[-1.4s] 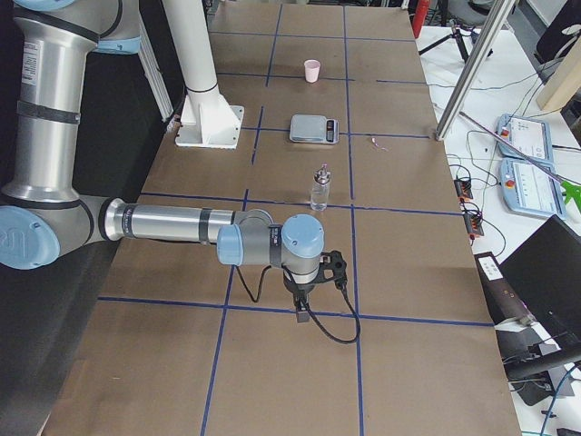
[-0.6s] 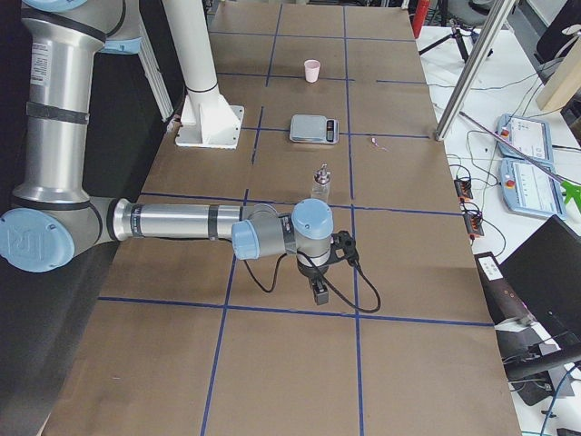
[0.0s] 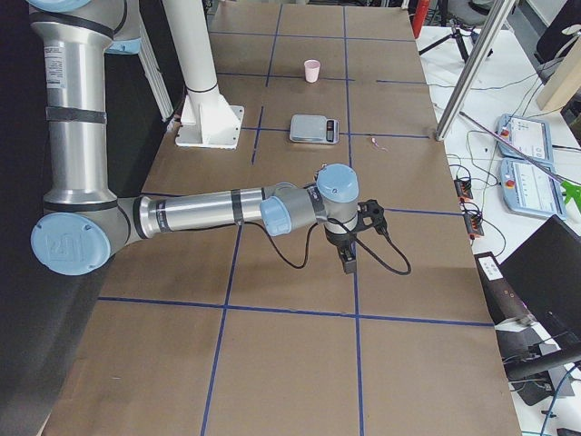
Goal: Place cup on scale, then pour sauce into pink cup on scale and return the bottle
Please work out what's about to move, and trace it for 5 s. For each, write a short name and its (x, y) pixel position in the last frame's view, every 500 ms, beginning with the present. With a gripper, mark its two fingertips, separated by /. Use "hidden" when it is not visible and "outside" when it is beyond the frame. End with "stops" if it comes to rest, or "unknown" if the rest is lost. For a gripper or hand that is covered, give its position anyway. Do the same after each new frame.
pink cup: (312, 71) (312, 71) (312, 71) (312, 71) (312, 71) (312, 71) (311, 71) (313, 82) (314, 96) (316, 109) (313, 112)
robot's left gripper: outside outside (346, 17)/(337, 22) (325, 39)/(319, 44) (313, 56)/(311, 61) (313, 60)/(311, 64) (312, 64)/(311, 64) (314, 63)/(314, 63) (322, 79)/(322, 79) (315, 101)/(315, 101) (311, 106)/(311, 106)
robot's right gripper: (338, 242)/(348, 269) (343, 232)/(353, 259) (342, 229)/(351, 256) (341, 230)/(349, 257) stops

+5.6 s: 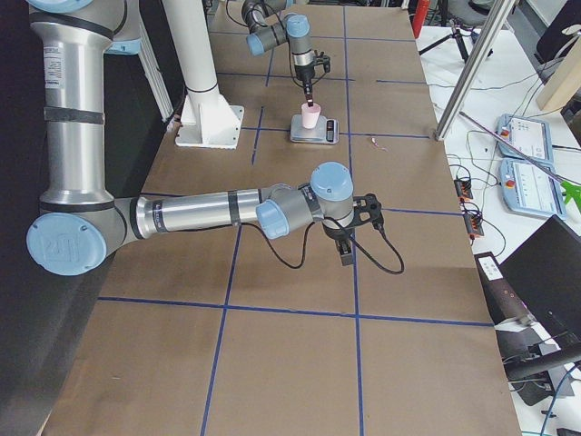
robot's left gripper: (310, 106)/(310, 107) (310, 106)/(311, 108) (314, 91)/(314, 98) (338, 46)/(335, 58) (350, 17)/(348, 28) outside/(349, 1) outside outside stops
robot's right gripper: (338, 232)/(346, 260) (338, 232)/(346, 260) (339, 227)/(346, 255) (333, 202)/(337, 230) (306, 163)/(306, 189) (290, 154)/(286, 176) (282, 159)/(280, 178) (292, 172)/(291, 191) (303, 186)/(303, 206) (308, 182)/(308, 201) (311, 180)/(312, 199)

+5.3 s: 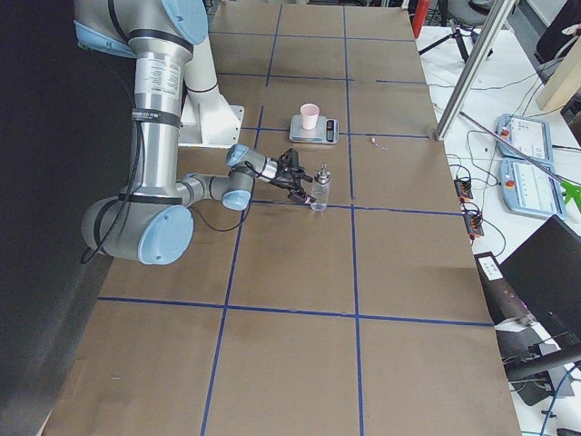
clear glass sauce bottle with metal spout: (320, 190) (320, 190) (320, 190) (321, 184) (323, 172) (326, 163) (328, 166) (327, 156) (325, 143) (323, 130) (324, 123)
robot's right gripper: (313, 182)/(315, 201) (317, 182)/(319, 200) (322, 182)/(324, 200) (326, 187)/(327, 200) (327, 175)/(329, 187) (330, 156)/(334, 168) (332, 160)/(337, 170) (334, 158)/(341, 162) (332, 138)/(338, 136) (323, 129)/(329, 122) (327, 128)/(333, 116)

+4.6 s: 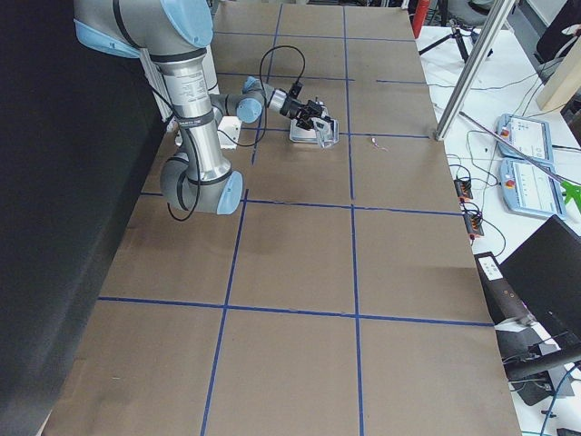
clear glass sauce bottle with metal spout: (322, 126) (325, 122) (328, 118) (329, 117) (328, 117) (326, 116) (323, 116) (320, 117) (313, 125) (309, 136) (309, 158)
robot's right gripper: (324, 130)/(330, 122) (329, 127)/(334, 114) (332, 125)/(336, 110) (332, 125)/(336, 110) (332, 125)/(336, 110) (332, 125)/(336, 110) (330, 126)/(334, 112) (323, 121)/(328, 115) (315, 114)/(319, 120) (312, 135)/(314, 147) (312, 162)/(313, 175)

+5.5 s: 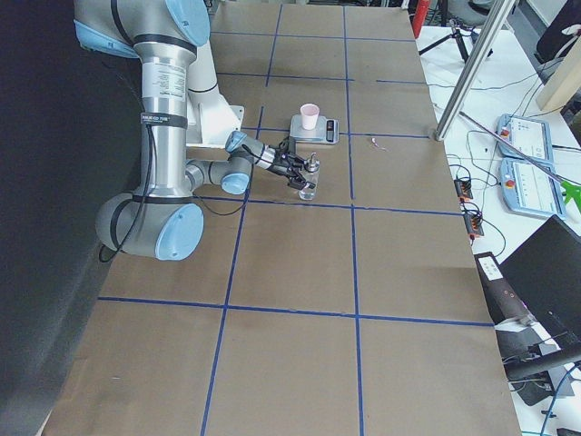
robot's right gripper: (314, 175)/(315, 187) (315, 178)/(315, 190) (314, 178)/(315, 190) (315, 180)/(315, 192) (313, 176)/(313, 193) (313, 176)/(313, 194) (312, 176)/(312, 193) (305, 175)/(306, 192) (289, 183)/(291, 201) (283, 195)/(285, 213) (293, 209)/(296, 229)

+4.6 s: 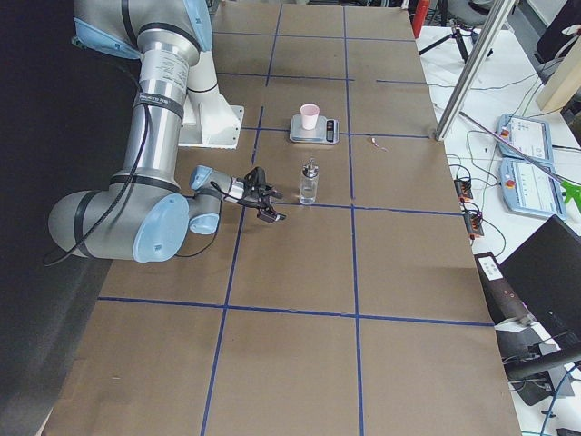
robot's right gripper: (283, 198)/(285, 217) (298, 213)/(302, 233) (312, 230)/(318, 254) (325, 248)/(334, 277) (311, 270)/(315, 302) (285, 286)/(283, 318) (284, 279)/(282, 311) (284, 279)/(282, 311) (286, 275)/(285, 307) (288, 270)/(289, 301) (288, 270)/(289, 300)

